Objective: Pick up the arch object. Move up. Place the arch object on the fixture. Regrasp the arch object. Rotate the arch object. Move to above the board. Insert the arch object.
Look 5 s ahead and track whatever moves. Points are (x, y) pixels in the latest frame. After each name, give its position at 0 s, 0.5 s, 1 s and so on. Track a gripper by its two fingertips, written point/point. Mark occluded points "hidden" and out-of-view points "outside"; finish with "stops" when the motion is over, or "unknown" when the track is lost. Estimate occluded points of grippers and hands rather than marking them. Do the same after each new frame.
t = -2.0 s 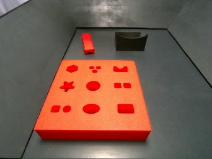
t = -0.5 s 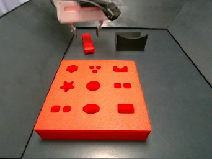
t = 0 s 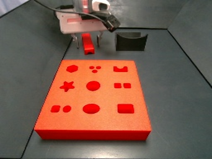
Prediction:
red arch block: (88, 43) (89, 44) (90, 44) (90, 40) (90, 33) (89, 23) (91, 14) (95, 11) (100, 8) (114, 15) (128, 10)
gripper: (98, 45)/(80, 47) (93, 46)/(85, 47) (94, 46)/(86, 47) (95, 45)/(87, 46) (95, 36)/(86, 37) (95, 26)/(86, 27) (94, 11)/(84, 12) (96, 7)/(85, 8) (107, 13)/(96, 14) (120, 19)/(110, 19) (132, 13)/(122, 14)

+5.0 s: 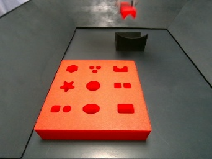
red arch block: (128, 10) (135, 1) (134, 5) (134, 12) (133, 26) (133, 33) stops
gripper: (132, 13)/(122, 14) (140, 5)/(130, 6) (141, 4)/(130, 5) (138, 19)/(129, 19) (137, 35)/(128, 34) (137, 35)/(128, 35) (145, 32)/(124, 31) (148, 15)/(126, 14) (155, 1)/outside outside outside

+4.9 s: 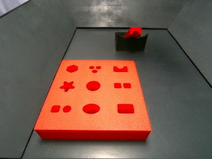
gripper: outside outside outside outside outside outside (148, 17)/(126, 18) (145, 32)/(124, 33) (136, 29)/(127, 29) (128, 12)/(119, 12) outside

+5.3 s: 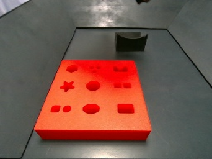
red arch block: hidden hidden (101, 1) (99, 2) (97, 4) (95, 6) stops

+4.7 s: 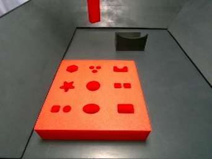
red arch block: (94, 6) (94, 6) (93, 7) (93, 15) (93, 25) (93, 31) stops
gripper: outside outside outside (89, 3)/(99, 4) (90, 22)/(99, 22) (84, 15)/(106, 15) (82, 2)/(105, 1) (83, 3)/(104, 0) (85, 4)/outside (88, 4)/outside (92, 5)/outside

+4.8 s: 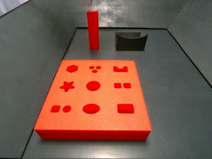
red arch block: (93, 31) (93, 31) (93, 31) (93, 31) (93, 31) (93, 31) (93, 31) (93, 31) (93, 17) (92, 5) (92, 2)
gripper: (90, 5)/outside (95, 5)/outside (99, 4)/outside (102, 3)/outside (104, 3)/(83, 1) (105, 2)/(82, 2) (104, 13)/(83, 13) (99, 23)/(90, 23) (99, 7)/(89, 7) outside outside

